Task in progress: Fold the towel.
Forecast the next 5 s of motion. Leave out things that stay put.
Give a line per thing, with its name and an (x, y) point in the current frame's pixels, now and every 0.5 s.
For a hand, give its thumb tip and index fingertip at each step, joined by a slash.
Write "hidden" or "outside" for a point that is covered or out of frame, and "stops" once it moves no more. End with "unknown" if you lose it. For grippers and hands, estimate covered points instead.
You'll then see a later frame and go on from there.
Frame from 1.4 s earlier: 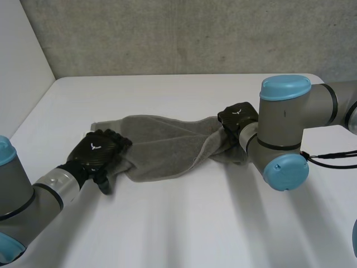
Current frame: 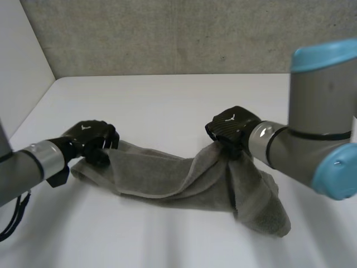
gray towel: (192, 183) (195, 184) (195, 187) (197, 188) (200, 189) (191, 177) (183, 165) (174, 153) (178, 155) (178, 155) (183, 155)
left robot hand: (105, 162)/(115, 148) (119, 176)/(134, 135) (134, 187)/(144, 164) (130, 182)/(138, 167) (123, 174)/(128, 162) (117, 177)/(124, 164) (111, 180)/(120, 167) (105, 183)/(116, 169) (96, 180)/(105, 166) (95, 179)/(104, 166) (95, 177)/(103, 163)
right robot hand: (228, 154)/(214, 139) (231, 156)/(220, 139) (233, 168)/(222, 153) (241, 176)/(228, 155) (251, 182)/(235, 154) (244, 181)/(228, 156) (238, 181)/(220, 158) (231, 180)/(212, 160) (241, 155)/(216, 119) (232, 173)/(211, 154) (246, 175)/(226, 153)

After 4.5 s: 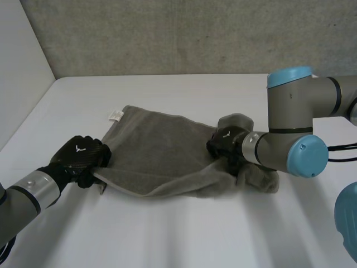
gray towel: (178, 155) (183, 155) (187, 156) (191, 156) (192, 157) (193, 158) (194, 144) (193, 87) (173, 109) (179, 145) (187, 158)
left robot hand: (95, 179)/(104, 166) (95, 177)/(103, 163) (95, 175)/(102, 160) (95, 174)/(102, 157) (94, 175)/(102, 159) (94, 176)/(102, 160) (91, 158)/(99, 144) (79, 85)/(87, 75) (82, 108)/(87, 95) (82, 148)/(87, 138) (91, 150)/(96, 140)
right robot hand: (232, 173)/(211, 154) (246, 175)/(226, 153) (260, 177)/(240, 152) (274, 179)/(254, 152) (275, 178)/(256, 156) (275, 178)/(259, 161) (280, 150)/(265, 135) (294, 49)/(280, 30) (273, 104)/(260, 90) (288, 136)/(276, 125) (296, 150)/(282, 140)

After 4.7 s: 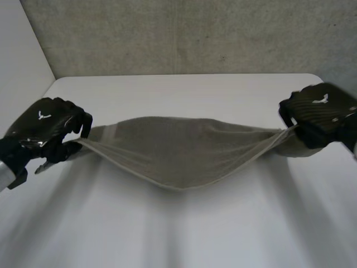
gray towel: (182, 149) (191, 164) (188, 156) (185, 147) (184, 146) (185, 150) (185, 149) (185, 149) (186, 149) (188, 149) (190, 149)
left robot hand: (79, 146)/(84, 137) (98, 152)/(103, 142) (83, 143)/(87, 134) (67, 135)/(70, 126) (78, 126)/(81, 119) (107, 118)/(110, 112) (109, 123)/(117, 96) (108, 132)/(120, 90) (97, 151)/(106, 115) (95, 152)/(102, 129) (93, 153)/(98, 142)
right robot hand: (300, 133)/(289, 125) (293, 162)/(277, 150) (295, 146)/(280, 135) (298, 130)/(284, 121) (292, 125)/(279, 116) (280, 127)/(268, 117) (277, 128)/(263, 103) (276, 135)/(260, 101) (284, 160)/(267, 135) (287, 165)/(274, 139) (291, 169)/(281, 143)

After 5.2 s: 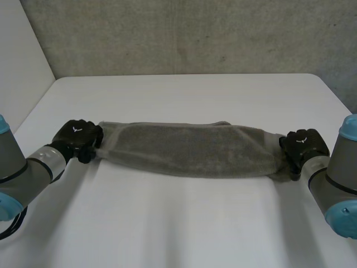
gray towel: (191, 150) (191, 150) (189, 147) (189, 149) (196, 153) (197, 154) (195, 155) stops
left robot hand: (93, 155)/(98, 146) (89, 152)/(94, 143) (88, 150)/(91, 141) (89, 152)/(93, 144) (92, 173)/(106, 131) (92, 167)/(108, 116) (91, 155)/(106, 102) (119, 157)/(136, 108) (146, 173)/(158, 151) (141, 172)/(149, 157) (139, 181)/(146, 168)
right robot hand: (291, 174)/(282, 146) (283, 178)/(276, 152) (288, 170)/(284, 147) (288, 171)/(282, 149) (315, 161)/(307, 140) (250, 160)/(240, 139) (162, 162)/(148, 141) (219, 155)/(195, 116) (250, 192)/(231, 157) (250, 193)/(232, 158) (249, 188)/(232, 158)

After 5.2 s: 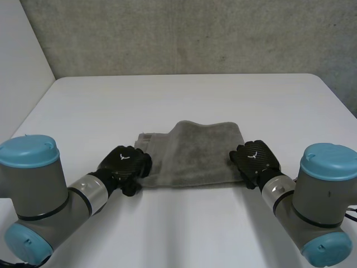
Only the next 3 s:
gray towel: (194, 156) (182, 157) (176, 155) (175, 157) (172, 160) (168, 162) (168, 162)
left robot hand: (138, 187)/(146, 174) (107, 152)/(125, 93) (116, 135)/(127, 77) (167, 143)/(179, 90) (166, 170)/(176, 123) (153, 181)/(160, 136) (125, 146)/(132, 88)
right robot hand: (249, 185)/(233, 158) (221, 148)/(209, 122) (163, 171)/(144, 145) (215, 156)/(200, 112) (204, 168)/(188, 125) (187, 177)/(172, 136) (227, 136)/(220, 86)

